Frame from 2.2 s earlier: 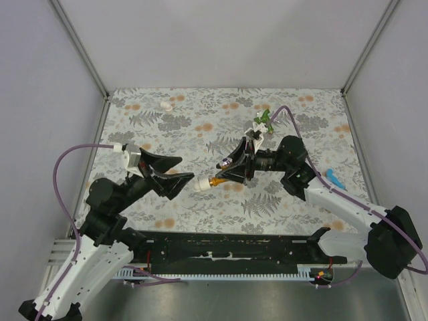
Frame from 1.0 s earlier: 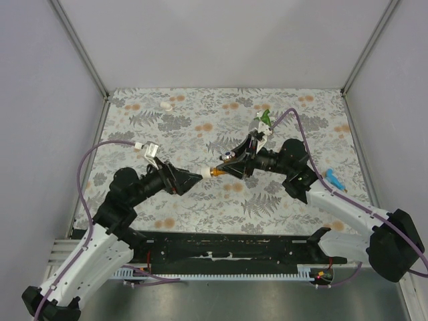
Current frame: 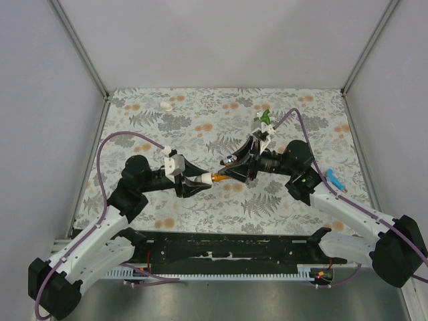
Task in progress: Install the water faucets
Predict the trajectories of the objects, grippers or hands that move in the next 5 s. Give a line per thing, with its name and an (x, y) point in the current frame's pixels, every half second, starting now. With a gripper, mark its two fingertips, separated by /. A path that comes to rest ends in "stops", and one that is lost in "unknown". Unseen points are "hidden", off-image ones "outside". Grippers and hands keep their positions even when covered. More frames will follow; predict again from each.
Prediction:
orange faucet: (225, 172) (223, 174) (221, 174) (223, 169) (229, 170) (233, 173) (235, 179) (229, 181) (222, 184) (220, 181) (216, 170)
white elbow pipe fitting: (204, 179) (200, 180) (195, 182) (197, 179) (202, 179) (206, 179) (208, 181) (201, 182) (194, 184) (193, 183) (188, 178)
robot's left gripper: (209, 174)/(211, 185) (203, 175)/(206, 185) (197, 176)/(200, 185) (200, 174)/(204, 182) (205, 178)/(209, 185) (209, 177)/(211, 183) (214, 180)/(214, 187) (205, 178)/(207, 187) (198, 180)/(201, 189) (197, 178)/(200, 187) (191, 172)/(196, 180)
robot's right gripper: (219, 170)/(221, 161) (216, 167)/(218, 163) (216, 163)/(221, 160) (235, 171)/(243, 149) (236, 189)/(238, 163) (236, 192)/(236, 166) (233, 189)/(232, 170) (224, 179)/(224, 173) (216, 177)/(217, 175) (227, 167)/(232, 154) (230, 175)/(236, 161)

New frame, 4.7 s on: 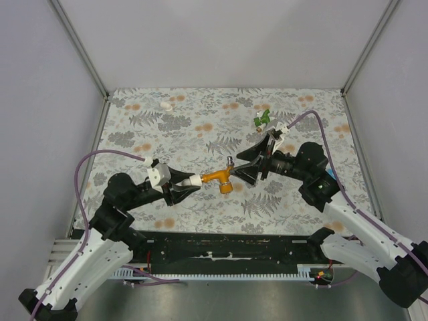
orange faucet: (219, 177) (213, 164) (210, 164) (213, 169) (217, 178) (219, 177) (220, 171) (227, 171) (227, 176) (224, 178) (228, 175)
white elbow pipe fitting: (191, 181) (185, 175) (184, 175) (188, 179) (191, 185) (191, 183) (191, 178) (197, 175) (198, 173) (195, 174) (200, 171)
robot's left gripper: (196, 176)/(199, 185) (189, 169)/(194, 177) (187, 168)/(192, 176) (192, 175)/(196, 183) (196, 181)/(199, 190) (195, 178)/(199, 187) (196, 174)/(199, 182) (202, 172)/(204, 179) (203, 169)/(206, 177) (199, 165)/(203, 181) (191, 159)/(200, 183)
robot's right gripper: (230, 170)/(237, 155) (224, 180)/(228, 167) (218, 183)/(218, 176) (217, 178)/(218, 171) (213, 176)/(215, 169) (223, 183)/(225, 164) (233, 195)/(232, 168) (229, 190)/(228, 164) (225, 178)/(225, 171) (223, 177)/(222, 172) (228, 176)/(229, 171)

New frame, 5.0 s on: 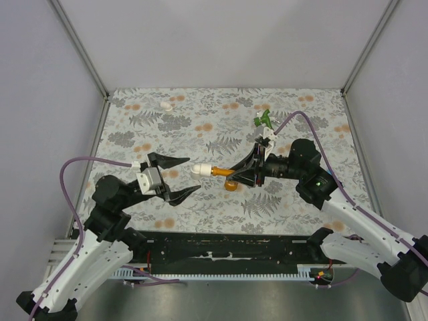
orange faucet: (229, 175) (227, 178) (227, 180) (225, 182) (221, 185) (223, 172) (221, 165) (219, 164) (218, 165) (218, 165) (221, 163)
white elbow pipe fitting: (201, 171) (199, 177) (199, 181) (198, 181) (193, 184) (195, 175) (194, 169) stops
robot's left gripper: (191, 159)/(201, 184) (199, 165)/(206, 190) (205, 172)/(208, 191) (204, 178)/(205, 188) (199, 179)/(201, 189) (200, 171)/(203, 180) (199, 165)/(203, 174) (193, 162)/(198, 170) (195, 167)/(199, 176) (198, 170)/(202, 179) (201, 167)/(204, 174)
robot's right gripper: (228, 176)/(229, 171) (228, 181)/(228, 174) (226, 181)/(226, 175) (223, 182)/(223, 177) (218, 178)/(220, 174) (234, 172)/(244, 154) (222, 186)/(227, 172) (217, 190)/(218, 179) (215, 182)/(219, 167) (219, 175)/(227, 158) (235, 187)/(240, 158)

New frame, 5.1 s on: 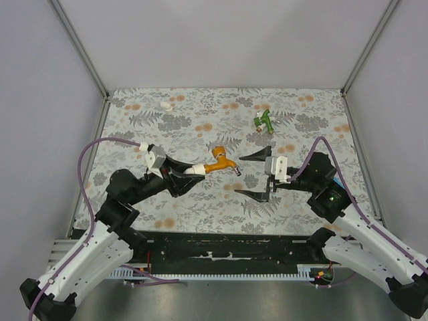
orange faucet: (222, 162) (225, 168) (230, 175) (230, 176) (225, 174) (220, 169) (214, 160) (209, 157) (211, 163) (216, 166) (222, 172)
white elbow pipe fitting: (195, 171) (197, 175) (201, 178) (202, 178) (196, 175) (190, 174) (187, 167) (183, 164) (187, 172) (190, 174) (195, 179)
robot's left gripper: (200, 167)/(204, 175) (203, 174)/(205, 180) (208, 178)/(208, 183) (209, 178)/(209, 183) (203, 171)/(206, 181) (196, 168)/(200, 178) (192, 161)/(197, 170) (186, 159)/(192, 166) (192, 170)/(197, 177) (193, 169)/(197, 176) (202, 175)/(204, 184)
robot's right gripper: (235, 189)/(239, 159) (236, 192)/(238, 161) (235, 190)/(237, 161) (228, 182)/(228, 166) (222, 178)/(222, 172) (221, 172)/(222, 165) (215, 179)/(217, 167) (216, 182)/(215, 169) (216, 182)/(216, 167) (221, 182)/(226, 163) (227, 184)/(234, 160)

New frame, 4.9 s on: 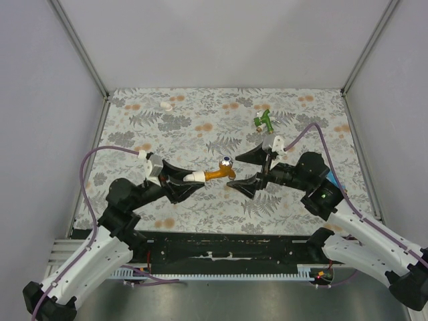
orange faucet: (221, 171) (227, 180) (224, 178) (228, 175) (228, 172) (227, 169) (226, 170) (228, 169) (228, 169) (227, 168) (224, 169)
white elbow pipe fitting: (195, 177) (197, 184) (196, 185) (205, 181) (208, 177) (208, 173) (207, 174) (209, 172) (207, 172) (205, 173) (202, 172)
robot's left gripper: (200, 174)/(204, 182) (205, 180)/(207, 190) (205, 181)/(206, 191) (196, 170)/(201, 190) (197, 170)/(203, 173) (200, 174)/(206, 170) (202, 176)/(206, 168) (203, 177)/(206, 167) (205, 176)/(205, 165) (207, 175)/(206, 165) (205, 171)/(203, 163)
robot's right gripper: (228, 182)/(235, 158) (225, 192)/(226, 169) (222, 186)/(221, 180) (223, 183)/(224, 178) (229, 178)/(231, 172) (226, 174)/(227, 168) (223, 174)/(224, 168) (224, 174)/(226, 168) (223, 173)/(225, 166) (222, 172)/(224, 165) (220, 174)/(221, 168)

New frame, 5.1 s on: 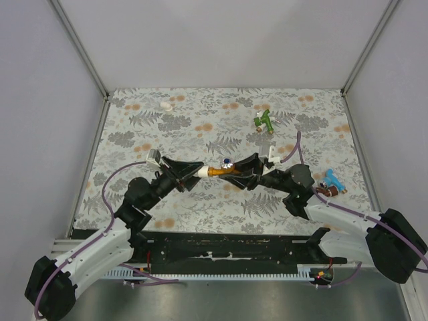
orange faucet: (224, 169) (222, 167) (219, 170) (212, 185) (212, 187) (212, 187) (212, 187) hidden hidden hidden hidden
white elbow pipe fitting: (201, 172) (199, 169) (196, 165) (193, 173) (194, 176) (194, 176) (195, 175) (197, 174) (199, 173) (201, 177) (201, 177)
robot's left gripper: (205, 170)/(202, 162) (199, 163)/(199, 160) (193, 154)/(196, 154) (188, 166)/(191, 161) (189, 170)/(193, 165) (188, 170)/(192, 164) (188, 170)/(192, 164) (189, 169)/(194, 164) (192, 167)/(198, 162) (197, 170)/(203, 167) (198, 171)/(204, 168)
robot's right gripper: (219, 174)/(221, 168) (218, 172)/(220, 167) (215, 168)/(215, 167) (219, 165)/(226, 160) (214, 186)/(224, 168) (208, 200)/(215, 178) (199, 185)/(207, 171) (204, 179)/(205, 176) (208, 179)/(210, 175) (209, 183)/(211, 179) (210, 182)/(211, 178)

